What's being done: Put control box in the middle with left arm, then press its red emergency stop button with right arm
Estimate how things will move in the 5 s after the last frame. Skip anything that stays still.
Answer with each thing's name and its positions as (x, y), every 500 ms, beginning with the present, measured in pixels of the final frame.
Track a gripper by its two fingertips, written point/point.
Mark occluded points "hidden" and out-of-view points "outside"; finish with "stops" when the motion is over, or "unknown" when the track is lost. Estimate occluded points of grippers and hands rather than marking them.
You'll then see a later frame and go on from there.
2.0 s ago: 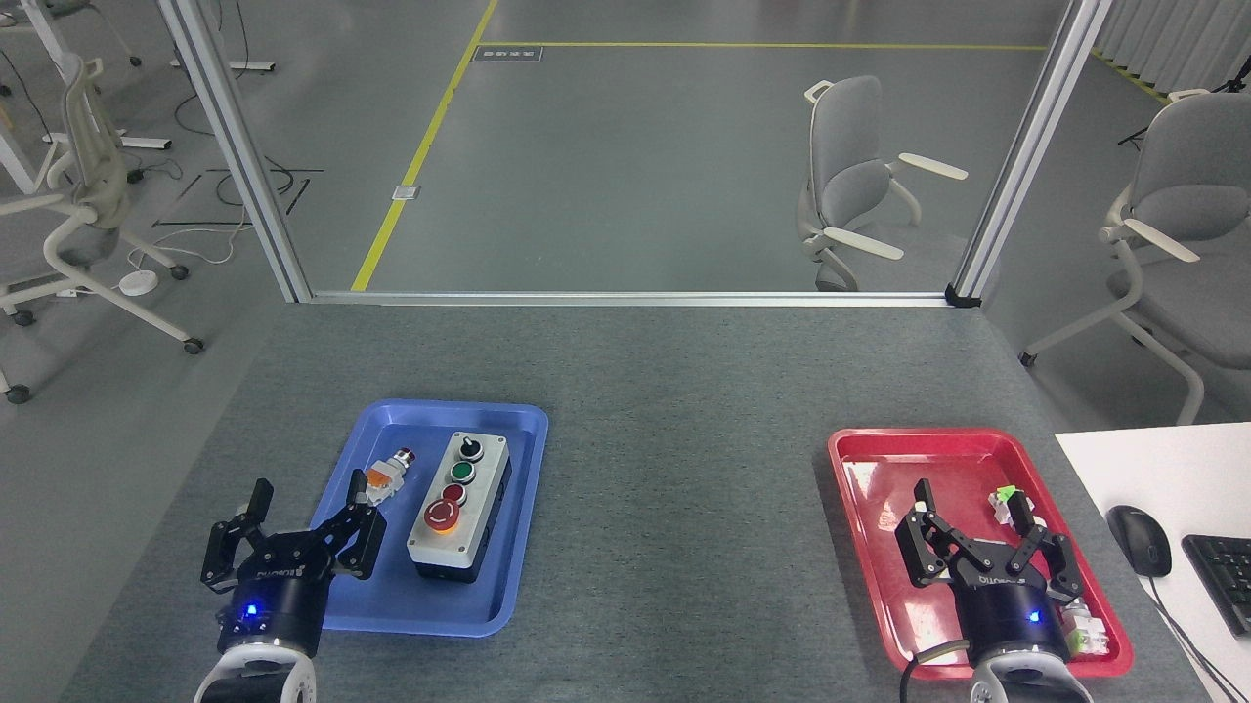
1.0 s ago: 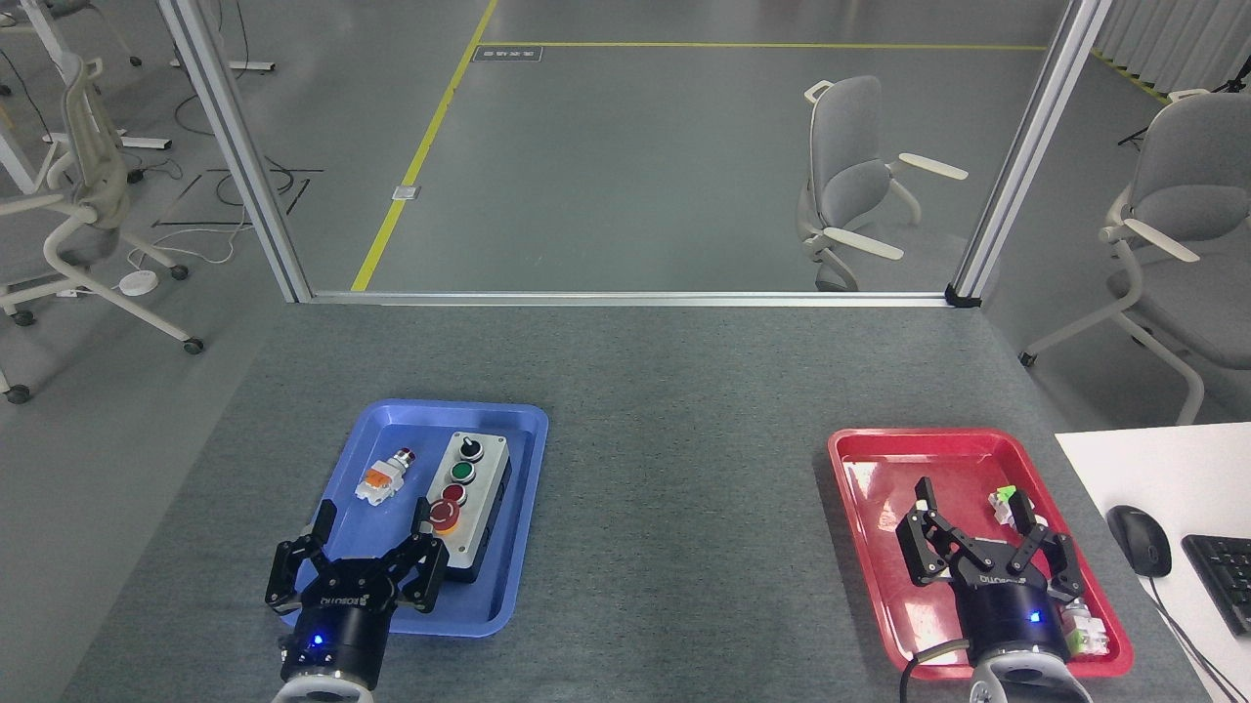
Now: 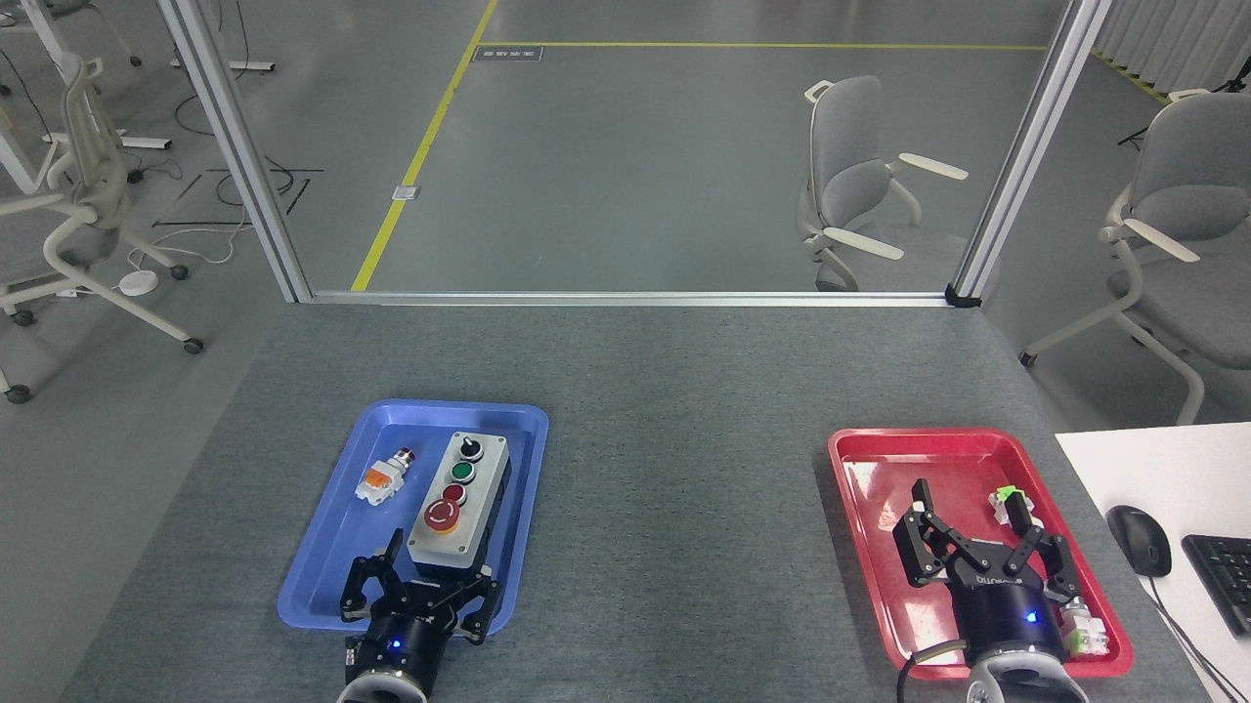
grey control box with buttons: (459, 508) (458, 508) (460, 506) (464, 499) (482, 474) (564, 434) (693, 494) (720, 540) (723, 555) (714, 555) (704, 554)
robot's left gripper: (399, 532)/(476, 544) (398, 526)/(472, 537) (415, 517)/(484, 524) (454, 510)/(454, 510) (450, 481)/(450, 481) (562, 441)/(562, 441) (687, 508)/(687, 508) (707, 544)/(709, 546) (678, 549)/(726, 593) (671, 544)/(730, 596) (591, 549)/(652, 597)

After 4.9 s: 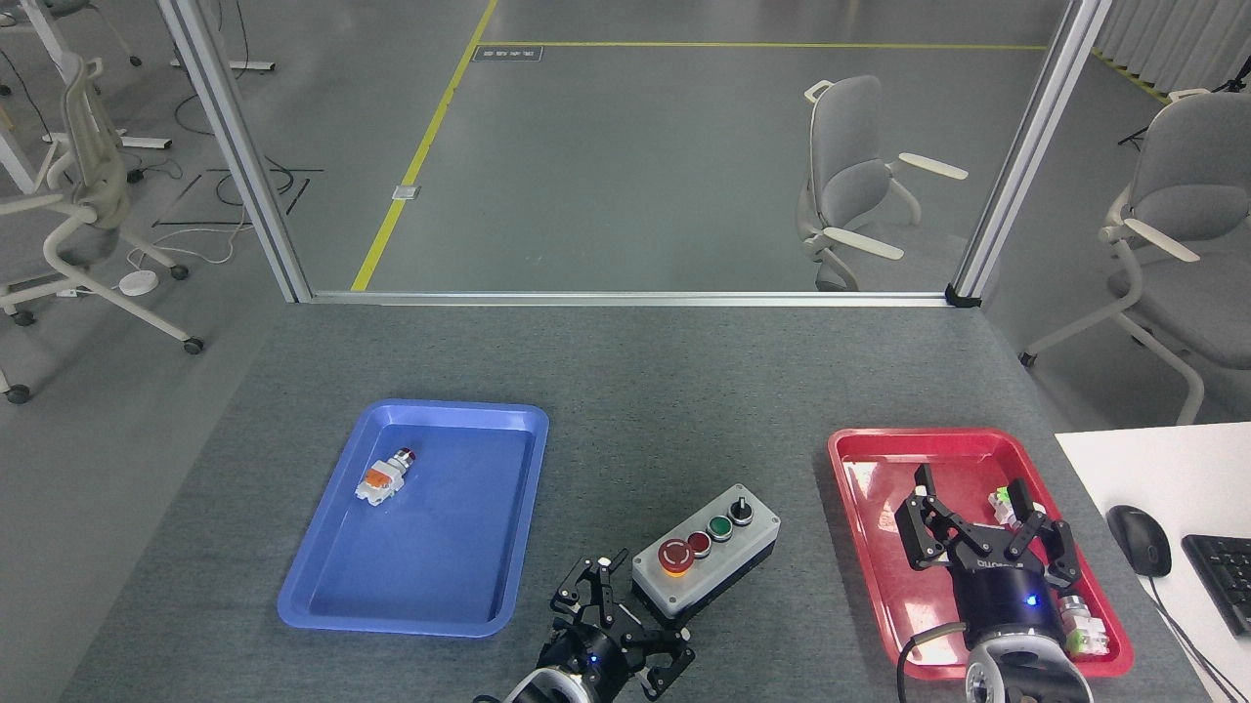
robot's left gripper: (622, 551)/(683, 600) (483, 536)/(549, 579) (247, 448)/(329, 455) (223, 422)/(303, 404) (239, 424)/(320, 408) (246, 428)/(328, 413) (325, 501)/(402, 486) (339, 514)/(415, 497) stops
robot's right gripper: (1008, 480)/(923, 469) (1014, 479)/(929, 468) (1002, 457)/(939, 449) (957, 411)/(957, 411) (835, 389)/(835, 389) (676, 462)/(676, 462) (664, 513)/(664, 513) (661, 530)/(661, 530) (659, 541)/(659, 541) (655, 549)/(655, 549) (779, 421)/(715, 442)

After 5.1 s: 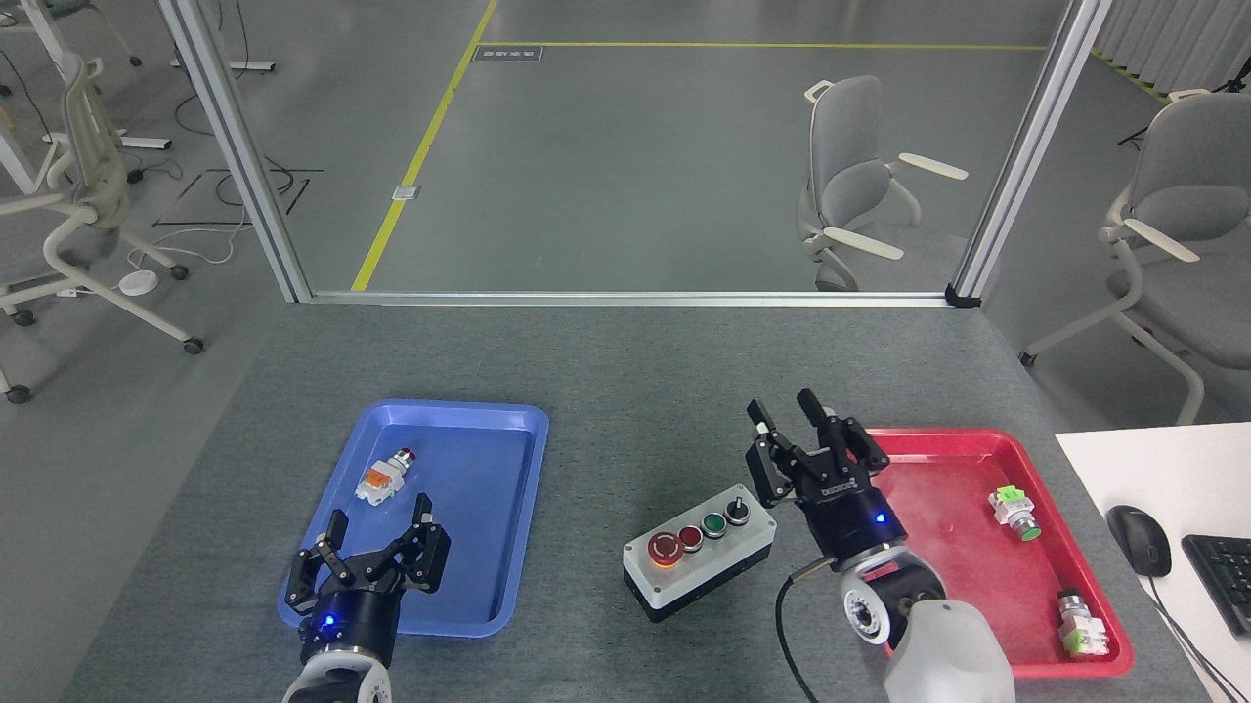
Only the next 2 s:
robot's right gripper: (819, 397)/(752, 413) (977, 435)/(896, 429) (1006, 522)/(914, 509) (1014, 532)/(922, 514) (1001, 532)/(911, 513)

